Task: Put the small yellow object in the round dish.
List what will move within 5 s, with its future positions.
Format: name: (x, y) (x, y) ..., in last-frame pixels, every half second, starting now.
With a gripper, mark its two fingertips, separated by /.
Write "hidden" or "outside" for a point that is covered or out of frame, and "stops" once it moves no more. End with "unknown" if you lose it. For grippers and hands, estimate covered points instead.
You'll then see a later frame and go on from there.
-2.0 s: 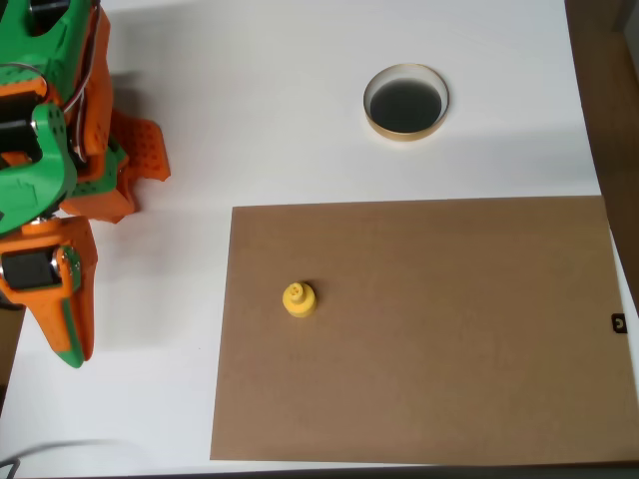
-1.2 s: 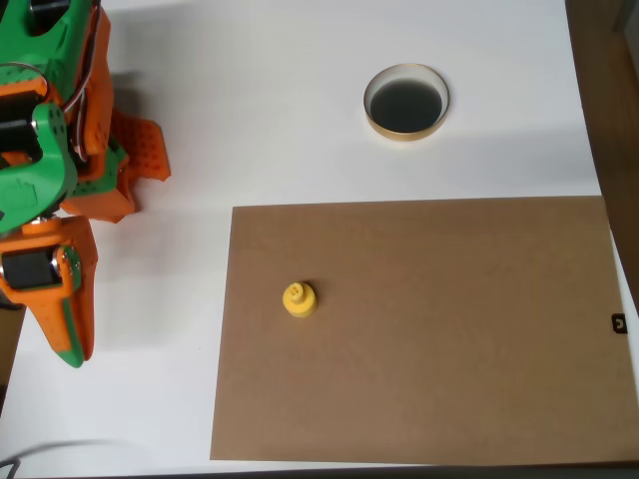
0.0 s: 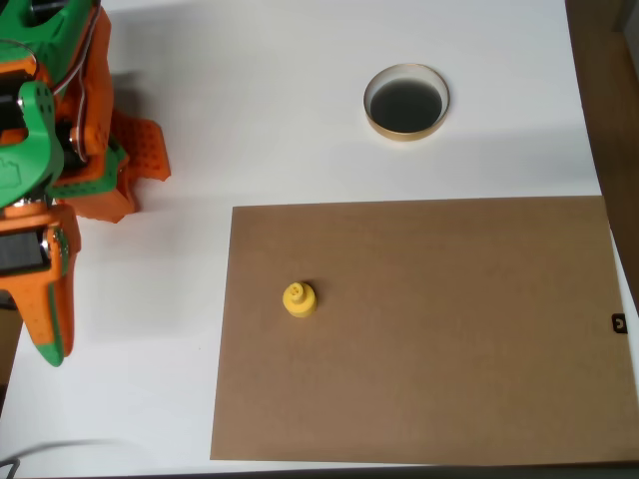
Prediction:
small yellow peg: (299, 299) (299, 299) (299, 299) (299, 299) (299, 299) (299, 299) (299, 299) (298, 299) (295, 298) (296, 300) (306, 283)
gripper: (65, 360)/(63, 363) (39, 373)/(29, 386) (66, 388)/(60, 422) (146, 367)/(164, 400) (196, 359)/(226, 389) (251, 303)/(288, 322) (262, 289)/(299, 305) (272, 283)/(312, 298) (276, 289)/(309, 303) (285, 296)/(303, 303) (293, 287)/(312, 293)

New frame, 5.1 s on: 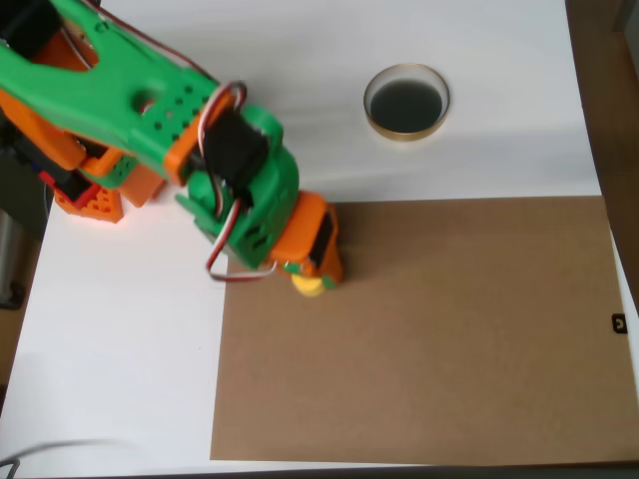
small yellow peg: (309, 278) (336, 200) (360, 149) (383, 99) (397, 95) (406, 97) (413, 98) stops
gripper: (300, 278)/(319, 283) (326, 205)/(346, 203) (344, 139)/(363, 133) (372, 111)/(390, 103) (400, 96)/(417, 88) (398, 96)/(415, 89) (396, 98)/(432, 81) (346, 140)/(387, 119) (285, 225)/(329, 211) (215, 321)/(252, 331) (163, 341)/(179, 366)

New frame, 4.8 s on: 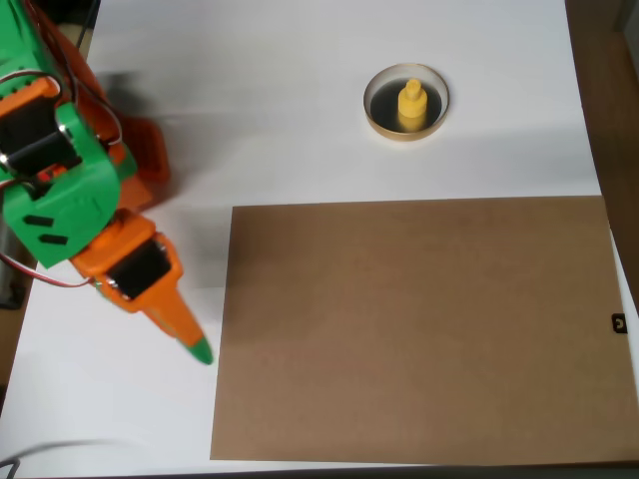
gripper: (181, 340)/(207, 362) (153, 332)/(160, 353) (141, 337)/(141, 338) stops

